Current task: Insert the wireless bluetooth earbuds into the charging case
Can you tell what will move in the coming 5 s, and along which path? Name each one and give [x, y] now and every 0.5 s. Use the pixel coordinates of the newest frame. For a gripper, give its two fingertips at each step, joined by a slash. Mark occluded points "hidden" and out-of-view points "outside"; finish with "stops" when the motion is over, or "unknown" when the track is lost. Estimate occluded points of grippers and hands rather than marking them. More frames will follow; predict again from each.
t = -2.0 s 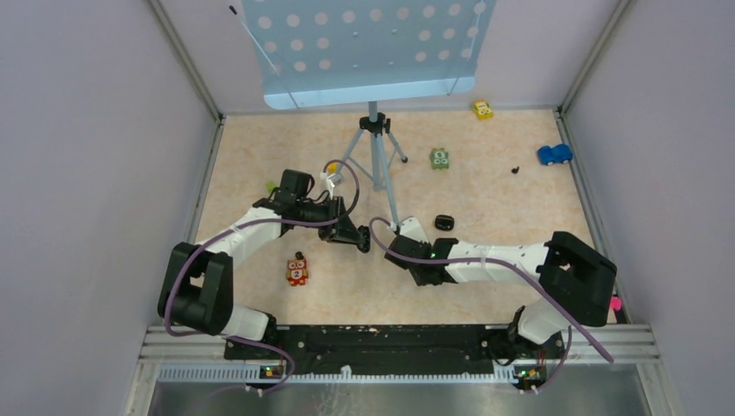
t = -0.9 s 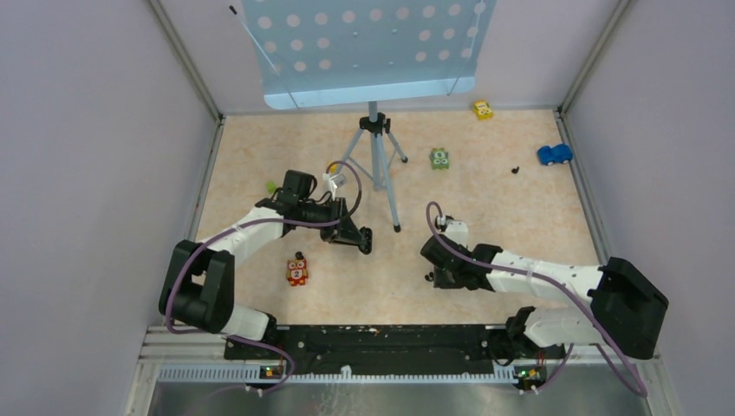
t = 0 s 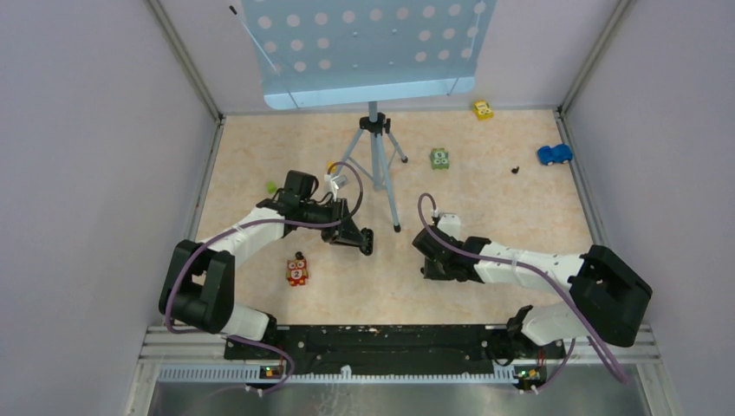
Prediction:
robot's right gripper: [428, 271]/[435, 271] [426, 267]/[433, 268] [429, 266]/[435, 267] [415, 269]/[419, 268] [413, 273]/[420, 271] [421, 265]/[428, 263] [430, 264]/[435, 263] [430, 261]/[436, 260] [428, 258]/[434, 257] stops

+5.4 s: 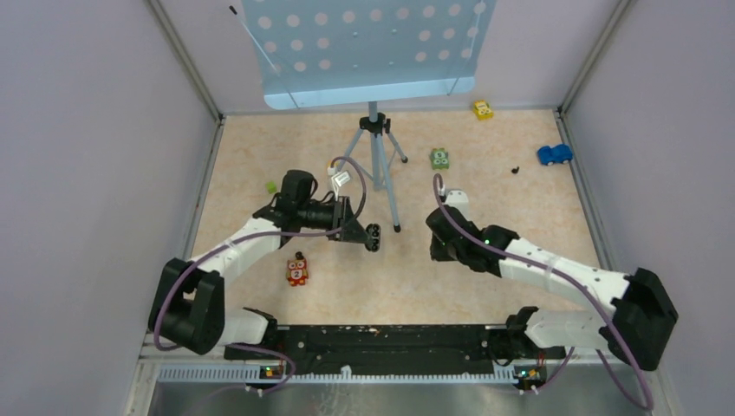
black charging case: [372, 237] [375, 232] [370, 225] [372, 226] [374, 227] [376, 229] [377, 231] [377, 233] [377, 234] [377, 234] [348, 220]
black earbud: hidden [425, 225] [426, 221] [414, 221] [394, 225] [386, 226] [384, 225] [382, 225] hidden hidden hidden
robot's left gripper: [370, 240]/[372, 240] [372, 236]/[374, 238] [366, 228]/[368, 233] [369, 231]/[371, 233] [372, 230]/[374, 230] [374, 233]/[376, 233] [375, 235]/[377, 235] [374, 237]/[376, 237] [374, 237]/[376, 237] [374, 238]/[376, 238] [357, 226]/[359, 225]
robot's right gripper: [433, 247]/[434, 247] [428, 223]/[428, 223] [427, 218]/[427, 218] [417, 217]/[418, 217] [387, 228]/[387, 228] [386, 223]/[386, 223] [384, 221]/[385, 221] [381, 222]/[381, 222] [381, 225]/[382, 224] [378, 224]/[385, 223] [408, 218]/[418, 218]

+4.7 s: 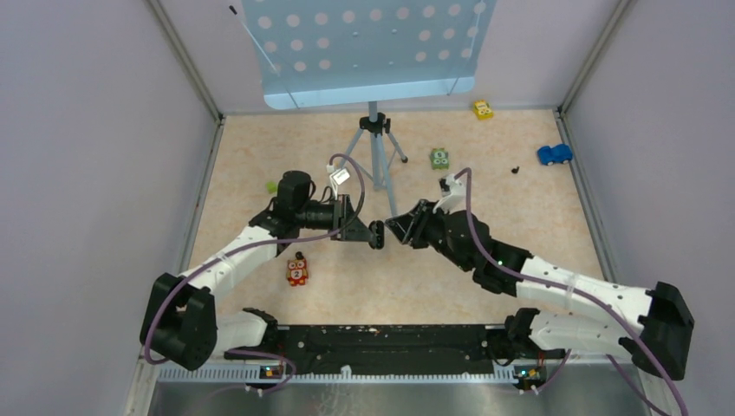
black charging case: [377, 234] [329, 209] [304, 182] [291, 176] [287, 179] [288, 179] [290, 178] [292, 180] [304, 192] [347, 249] [370, 258]
black earbud: [299, 255] [299, 255] [299, 255] hidden hidden hidden hidden hidden hidden [410, 260] [412, 258]
robot's left gripper: [374, 238]/[376, 238] [328, 213]/[330, 211] [303, 187]/[307, 184] [286, 180]/[290, 176] [287, 182]/[290, 178] [288, 182]/[292, 178] [290, 181]/[293, 177] [292, 183]/[295, 179] [302, 192]/[305, 189] [351, 263]/[354, 261] [369, 263]/[370, 263]
robot's right gripper: [387, 220]/[395, 220] [397, 234]/[408, 234] [319, 255]/[331, 250] [294, 254]/[306, 249] [294, 257]/[306, 251] [293, 255]/[301, 251] [295, 255]/[300, 253] [307, 252]/[307, 252] [343, 255]/[343, 255] [406, 257]/[406, 257] [415, 255]/[415, 255]

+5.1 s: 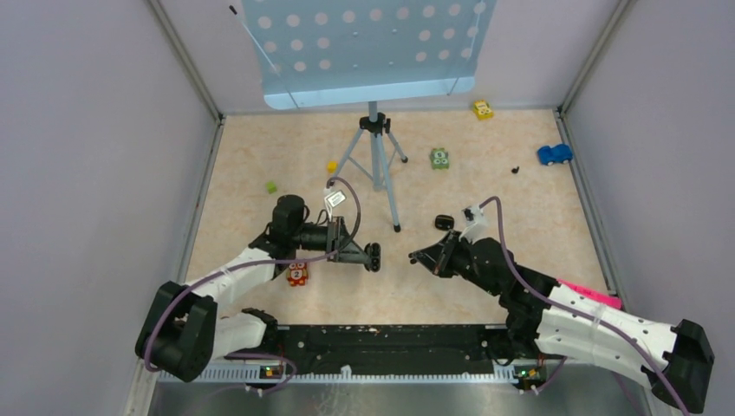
black earbud: [412, 257] [408, 256] [415, 258] [438, 266] [447, 278] [441, 274] [439, 274] [439, 274] [438, 275] hidden hidden
robot's right gripper: [415, 253]/[415, 253] [410, 252]/[410, 252] [410, 257]/[410, 257] [442, 262]/[442, 262] [451, 274]/[452, 274] [439, 263]/[446, 268] [443, 261]/[450, 265] [424, 265]/[448, 273] [418, 269]/[441, 276] [413, 278]/[435, 282] [419, 278]/[441, 278]

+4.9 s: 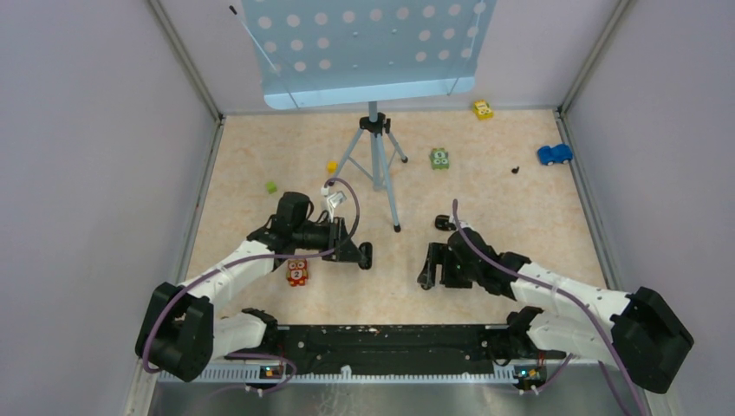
black earbud: hidden hidden hidden hidden hidden hidden hidden hidden [396, 262] [382, 253] [377, 252]
robot's right gripper: [419, 279]/[442, 280] [417, 291]/[425, 287] [417, 289]/[425, 285] [416, 287]/[422, 283] [419, 285]/[425, 281] [423, 283]/[427, 280] [426, 281]/[428, 279] [422, 271]/[422, 271] [400, 259]/[400, 259] [381, 251]/[381, 251] [377, 250]/[377, 250]

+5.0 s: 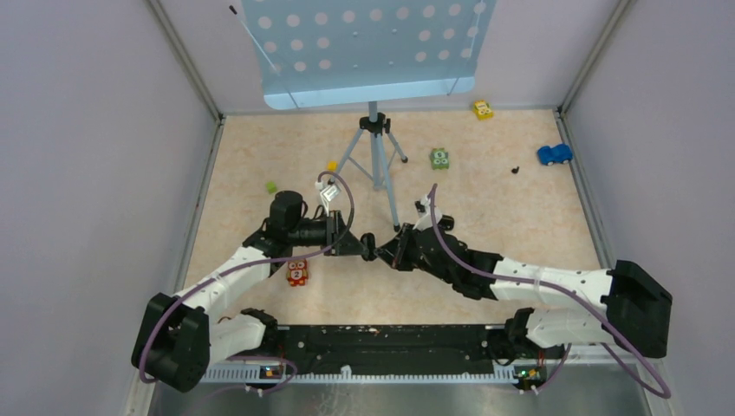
black charging case: [367, 246] [367, 246] [368, 247] [374, 244] [380, 240] [385, 249] [393, 264] [392, 270] stops
robot's left gripper: [366, 250]/[368, 250] [366, 249]/[368, 249] [367, 250]/[369, 250] [371, 249]/[373, 249] [378, 241]/[379, 240] [378, 256]/[380, 255] [392, 266]/[394, 265] [389, 272]/[391, 271] [383, 273]/[390, 272] [371, 260]/[382, 263] [359, 258]/[373, 261]
robot's right gripper: [377, 250]/[377, 250] [371, 249]/[375, 249] [374, 245]/[387, 245] [415, 229]/[432, 235] [405, 251]/[423, 256] [427, 242]/[447, 248] [439, 249]/[461, 255] [441, 250]/[462, 256] [441, 250]/[464, 257] [454, 238]/[481, 246] [450, 218]/[477, 219]

